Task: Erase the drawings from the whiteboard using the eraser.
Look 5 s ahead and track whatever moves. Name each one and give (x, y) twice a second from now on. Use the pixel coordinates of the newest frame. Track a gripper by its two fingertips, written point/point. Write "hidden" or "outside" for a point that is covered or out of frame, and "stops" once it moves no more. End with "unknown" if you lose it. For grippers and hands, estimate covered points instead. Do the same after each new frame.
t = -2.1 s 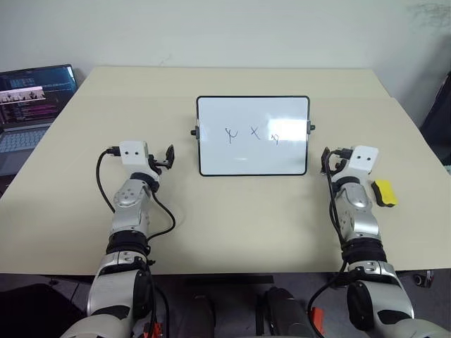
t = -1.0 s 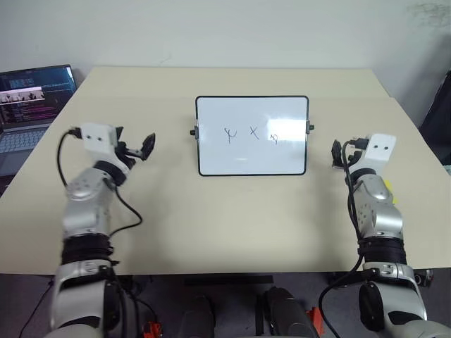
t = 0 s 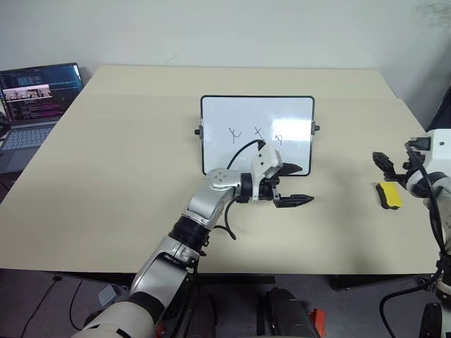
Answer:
yellow and black eraser: (388, 195) (392, 197) (392, 197) (392, 197) (393, 196) (369, 155) (320, 123) (290, 100) (258, 98) (226, 95) (222, 115)
left gripper: (303, 169)/(314, 198) (320, 177)/(330, 208) (319, 179)/(328, 210) (316, 179)/(326, 209) (314, 179)/(324, 208) (267, 156)/(279, 182) (201, 143)/(221, 164) (195, 140)/(216, 161) (196, 139)/(217, 160) (197, 137)/(218, 160) (195, 141)/(216, 163)
right gripper: (373, 152)/(407, 145) (382, 177)/(418, 161) (381, 185)/(412, 168) (381, 190)/(406, 177) (385, 194)/(402, 187) (359, 154)/(378, 147) (310, 125)/(327, 117) (280, 105)/(298, 95) (249, 103)/(266, 92) (217, 101)/(234, 88) (215, 120)/(230, 108)

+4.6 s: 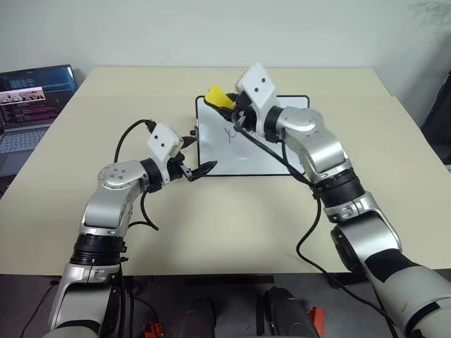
yellow and black eraser: (221, 101) (222, 118) (224, 135) (229, 142) (237, 132) (239, 129) (234, 124) (273, 126) (317, 130) (319, 132) (320, 135)
left gripper: (198, 139)/(218, 161) (195, 141)/(215, 164) (191, 144)/(211, 167) (189, 145)/(209, 168) (189, 145)/(210, 168) (190, 144)/(210, 168) (190, 143)/(210, 166) (188, 137)/(208, 162) (187, 131)/(205, 158) (190, 129)/(207, 157) (192, 128)/(209, 156)
right gripper: (213, 107)/(228, 94) (216, 124)/(230, 111) (219, 140)/(232, 129) (224, 146)/(236, 136) (231, 136)/(244, 126) (233, 133)/(246, 123) (228, 130)/(240, 117) (266, 133)/(278, 118) (310, 137)/(322, 122) (312, 139)/(324, 123) (313, 142)/(326, 126)

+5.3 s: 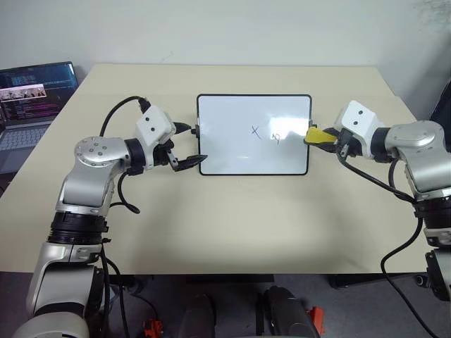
yellow and black eraser: (321, 137) (320, 125) (298, 122) (277, 118) (264, 113) (250, 132) (242, 149) (252, 132) (246, 154) (272, 149) (305, 137)
right gripper: (314, 144)/(326, 129) (313, 133)/(325, 115) (292, 128)/(304, 113) (271, 124)/(284, 111) (258, 118)/(271, 107) (245, 137)/(257, 126) (237, 155)/(248, 144) (246, 137)/(258, 126) (241, 158)/(253, 148) (267, 155)/(279, 142) (298, 144)/(310, 130)

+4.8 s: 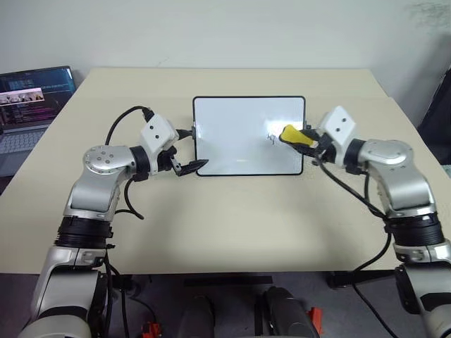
yellow and black eraser: (296, 138) (318, 137) (325, 145) (329, 149) (324, 145) (304, 134) (283, 124) (277, 127) (264, 151) (259, 165) (271, 147)
right gripper: (289, 144)/(302, 130) (311, 143)/(323, 129) (318, 152)/(331, 138) (322, 156)/(334, 142) (317, 152)/(330, 138) (298, 140)/(311, 128) (277, 129)/(290, 119) (271, 131)/(284, 121) (260, 156)/(272, 145) (255, 171)/(266, 160) (266, 153)/(279, 142)

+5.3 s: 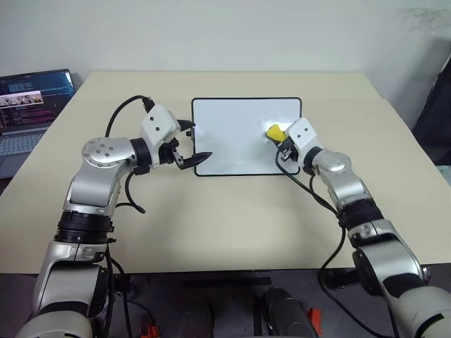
yellow and black eraser: (278, 137) (347, 112) (392, 162) (383, 186) (383, 184) (384, 183) (385, 182) (389, 181) (385, 181) (382, 186) (381, 186)
left gripper: (196, 124)/(213, 152) (257, 135)/(268, 167) (319, 168)/(325, 202) (316, 171)/(323, 205) (313, 170)/(321, 204) (310, 169)/(318, 202) (309, 168)/(316, 201) (308, 167)/(316, 199) (308, 166)/(316, 199) (307, 165)/(315, 198) (275, 149)/(289, 178)
right gripper: (273, 142)/(286, 131) (338, 116)/(356, 106) (383, 165)/(400, 157) (376, 186)/(393, 180) (375, 184)/(392, 179) (376, 183)/(393, 178) (378, 181)/(395, 177) (382, 180)/(399, 176) (378, 180)/(397, 173) (372, 179)/(399, 160) (364, 162)/(395, 143)

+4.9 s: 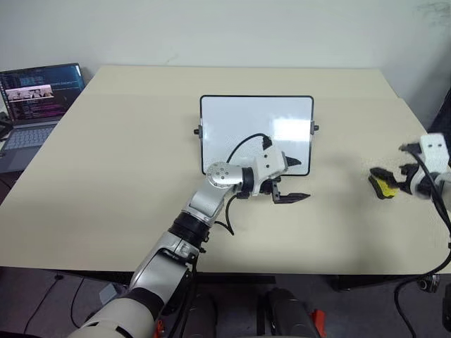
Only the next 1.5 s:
left gripper: (302, 163)/(311, 195) (168, 94)/(200, 108) (154, 135)/(186, 138) (150, 152)/(181, 152)
right gripper: (369, 170)/(400, 148) (344, 130)/(377, 125) (327, 140)/(359, 138) (314, 146)/(345, 146)

